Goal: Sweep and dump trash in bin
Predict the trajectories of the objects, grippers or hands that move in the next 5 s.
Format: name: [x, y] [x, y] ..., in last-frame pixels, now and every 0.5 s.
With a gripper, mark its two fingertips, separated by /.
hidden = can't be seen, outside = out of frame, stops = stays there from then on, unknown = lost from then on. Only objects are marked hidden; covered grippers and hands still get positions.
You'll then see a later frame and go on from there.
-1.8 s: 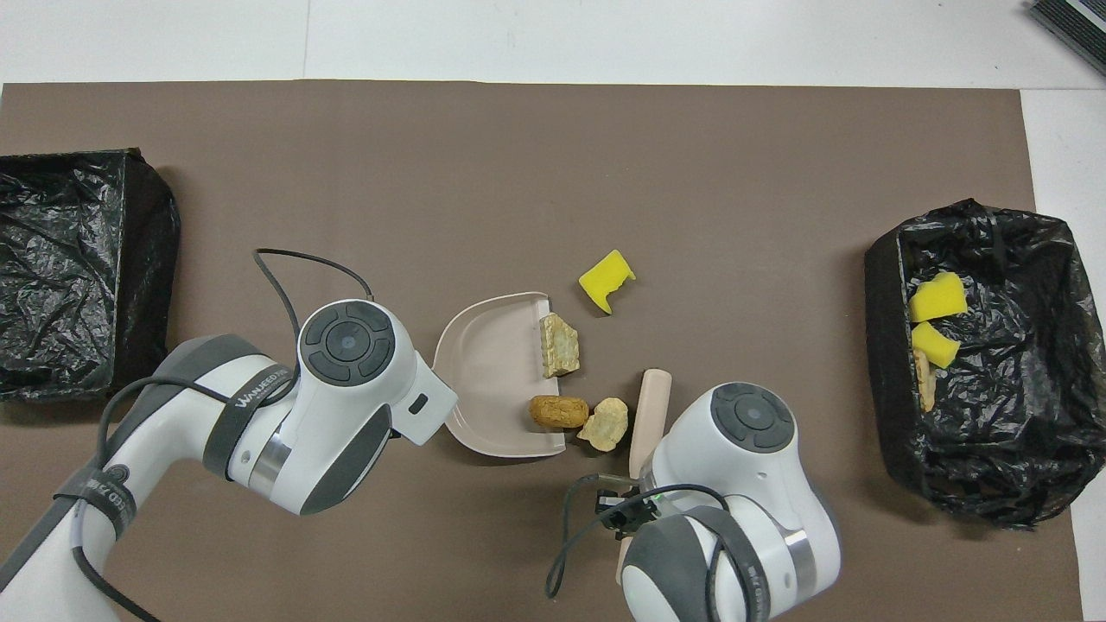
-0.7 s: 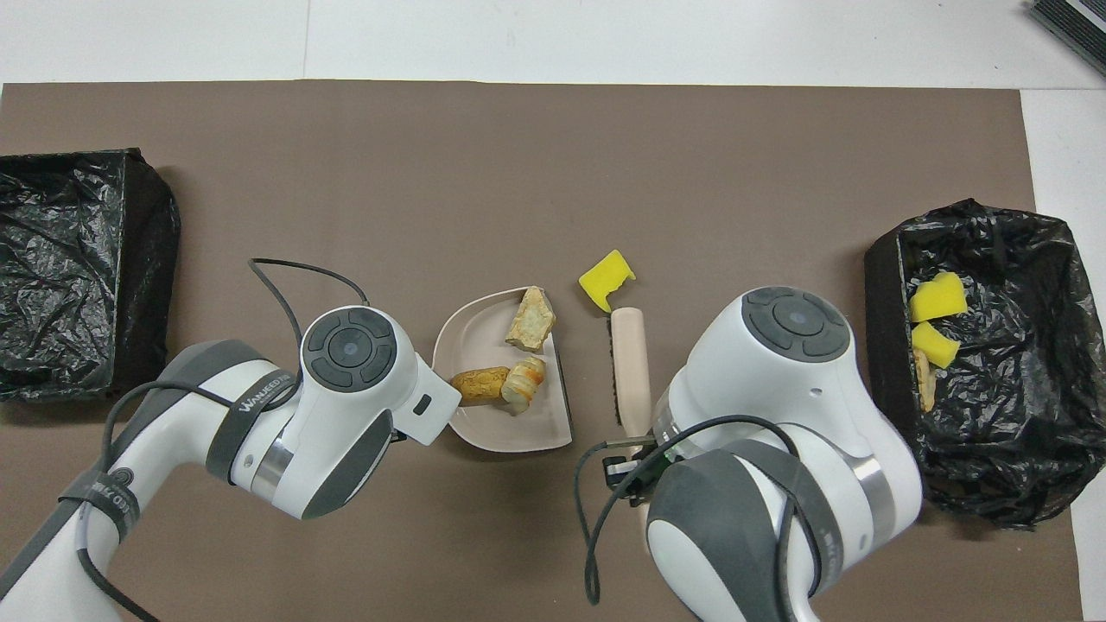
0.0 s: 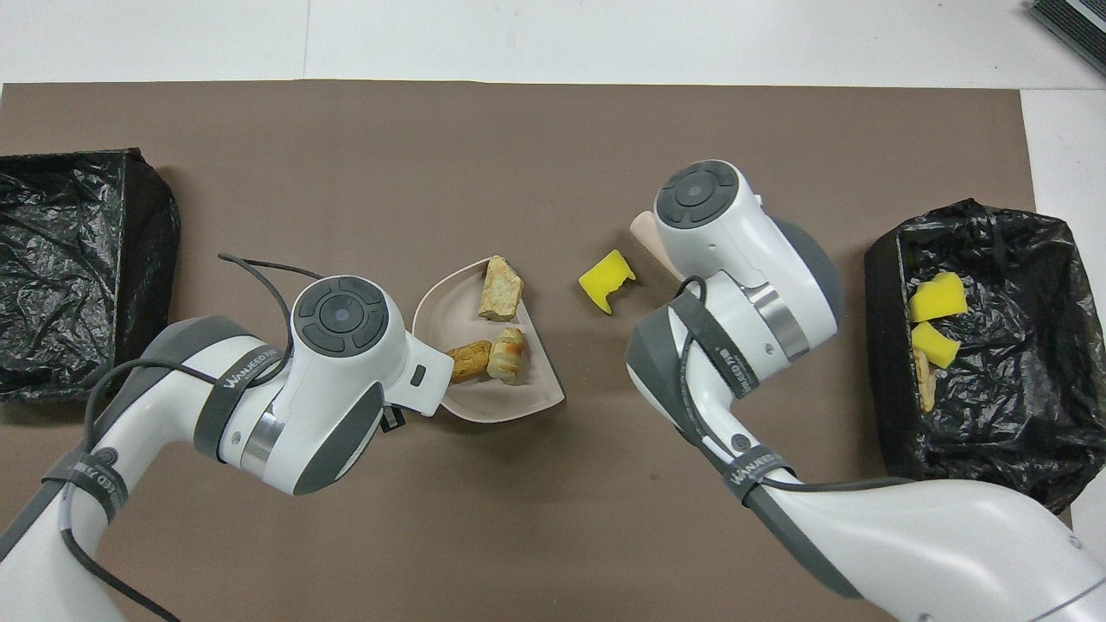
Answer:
beige dustpan: [470, 352] [470, 352] [472, 350] [489, 340] [499, 328] [448, 302] [311, 271] [153, 272] [32, 297] [7, 286] [9, 261]
beige hand brush: [710, 297] [670, 314] [592, 357] [602, 369] [637, 375] [670, 397] [611, 441] [539, 476] [538, 499] stops
yellow sponge piece: [605, 280] [598, 285] [524, 333] [531, 332] [539, 320] [483, 300] [345, 275] [191, 276] [73, 301] hidden [36, 266]
pale bread chunk: [499, 289] [499, 289] [482, 296] [493, 288] [500, 276] [452, 250] [329, 217] [183, 213] [66, 238] hidden [3, 211]
brown nugget: [468, 359] [468, 359] [477, 375] [491, 368] [496, 357] [442, 333] [302, 308] [145, 308] [19, 330] hidden hidden
striped bread roll piece: [506, 354] [506, 354] [522, 381] [539, 379] [547, 369] [493, 350] [356, 332] [201, 339] [81, 365] hidden [26, 320]
robot's left gripper: [383, 396]/[375, 376] [384, 395]/[376, 375] [397, 395]/[389, 375] [413, 377]/[406, 357] [419, 362]/[413, 342] [358, 330]/[354, 309] [214, 301]/[213, 278] [40, 297]/[42, 271] outside outside outside
robot's right gripper: [755, 325]/[741, 337] [660, 364]/[646, 375] [598, 405]/[583, 415] [634, 416]/[618, 426] [687, 432]/[669, 440] [708, 459]/[687, 462] [622, 507]/[601, 508] [544, 535]/[524, 536] [549, 557]/[530, 558] [555, 554]/[530, 555] [589, 489]/[519, 493]

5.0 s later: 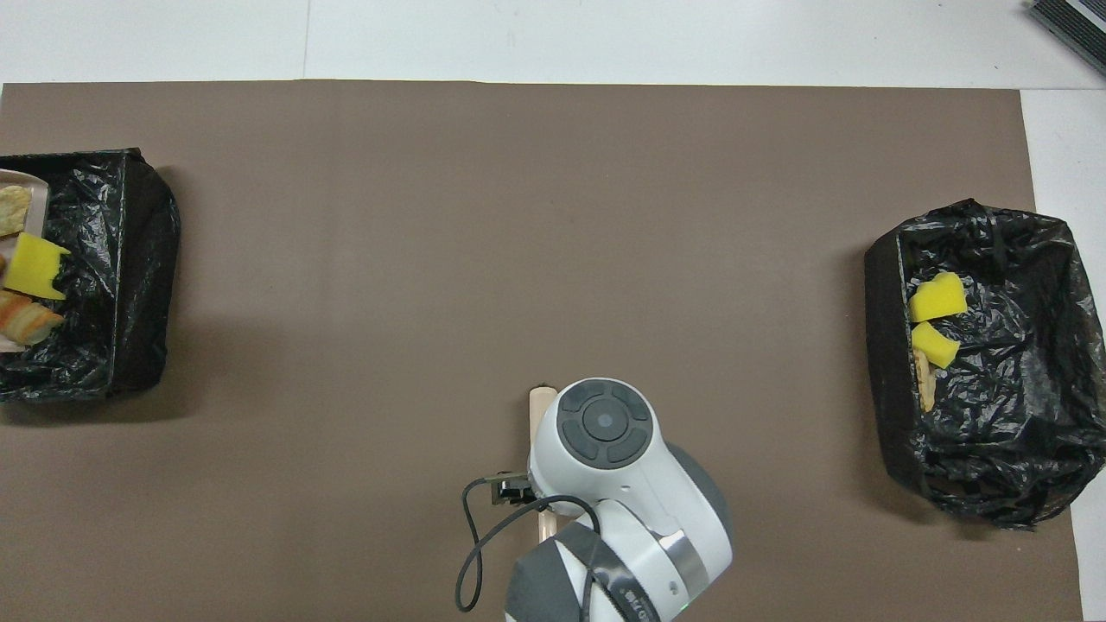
beige dustpan: [9, 261] hidden hidden hidden [67, 262] [223, 265] [370, 259] [515, 254] stops
pale bread chunk: [3, 211] [25, 233] [11, 217] [10, 219] hidden hidden [10, 219] [10, 219] [10, 219] [10, 219] hidden
striped bread roll piece: [26, 320] [49, 323] [50, 323] [50, 323] [50, 323] [50, 323] hidden [50, 323] [50, 323] hidden [50, 323]
robot's left gripper: outside outside outside outside outside [156, 322]/[143, 301] [364, 345]/[345, 333] [506, 328]/[485, 324] [529, 318]/[504, 319] [498, 287]/[430, 299] [390, 250]/[319, 260]
robot's right gripper: [590, 487]/[520, 491] [717, 349]/[641, 349] [876, 299]/[787, 293] [1061, 310]/[955, 293] outside outside/[1042, 336] outside/[1024, 315] [1104, 338]/[1009, 332] [1058, 363]/[962, 357] [1073, 353]/[975, 345] [1089, 340]/[993, 332]

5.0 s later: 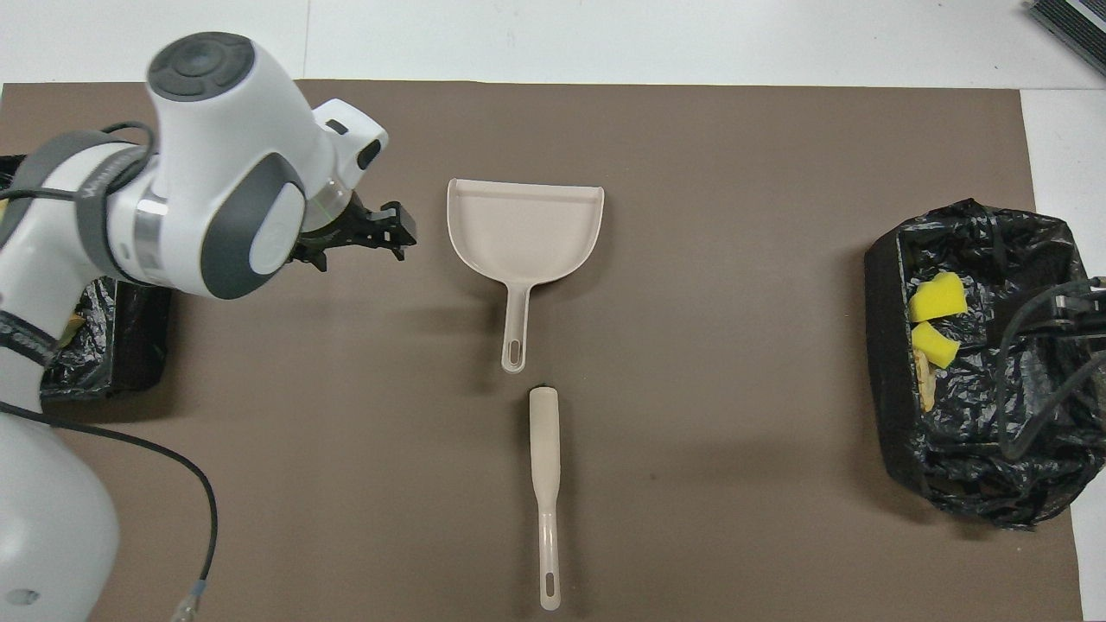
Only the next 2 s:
robot's left gripper: [388, 250]/[317, 260] [256, 229]/[180, 235] [199, 251]/[116, 250] [160, 307]/[69, 298] [149, 317]/[56, 308]

